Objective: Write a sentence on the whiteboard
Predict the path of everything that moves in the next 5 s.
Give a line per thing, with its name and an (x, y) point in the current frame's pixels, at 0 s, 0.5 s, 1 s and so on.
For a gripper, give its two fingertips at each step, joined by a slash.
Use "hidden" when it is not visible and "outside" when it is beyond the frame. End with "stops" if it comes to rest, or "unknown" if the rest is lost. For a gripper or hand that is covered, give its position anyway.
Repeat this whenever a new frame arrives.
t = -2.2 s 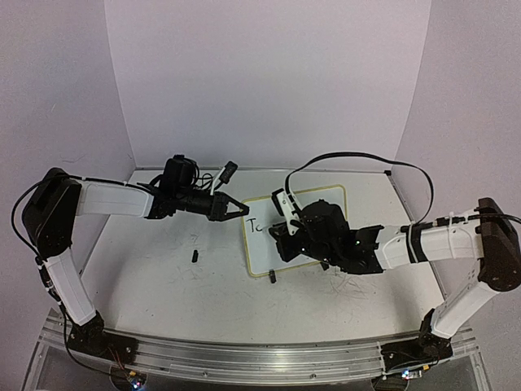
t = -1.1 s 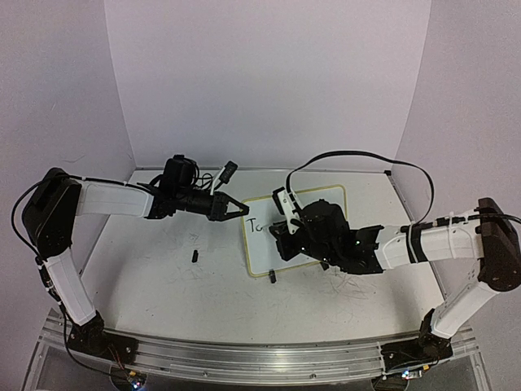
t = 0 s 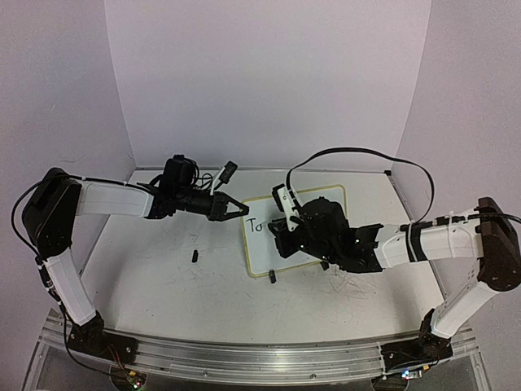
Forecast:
robot's right gripper: (271, 225)/(273, 224) (273, 224)/(275, 223) (279, 217)/(281, 216) (276, 222)/(278, 221) (278, 225)/(280, 224) (278, 225)/(280, 224) (276, 226)/(278, 225) (275, 229)/(277, 228) (277, 228)/(279, 227) (277, 226)/(280, 225) (277, 215)/(280, 214)

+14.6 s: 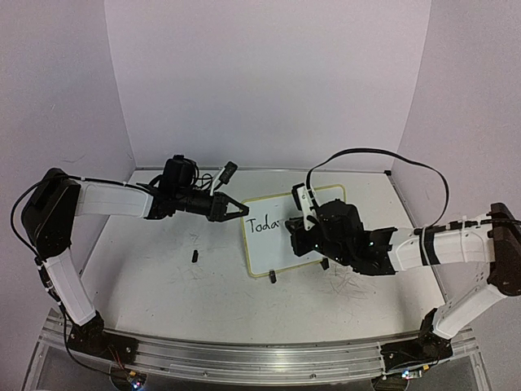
whiteboard marker: (288, 222) (289, 225) (291, 225) (292, 223) (292, 226) (292, 230) (292, 234) (297, 224) (303, 211) (300, 213) (297, 220)
robot's right gripper: (288, 223)/(290, 222) (289, 226)/(292, 225) (292, 225)/(294, 224) (292, 224)/(295, 223) (292, 219)/(294, 218) (292, 225)/(294, 224) (293, 235)/(295, 234) (289, 230)/(291, 229) (304, 209)/(306, 208) (300, 210)/(302, 209) (296, 221)/(298, 219)

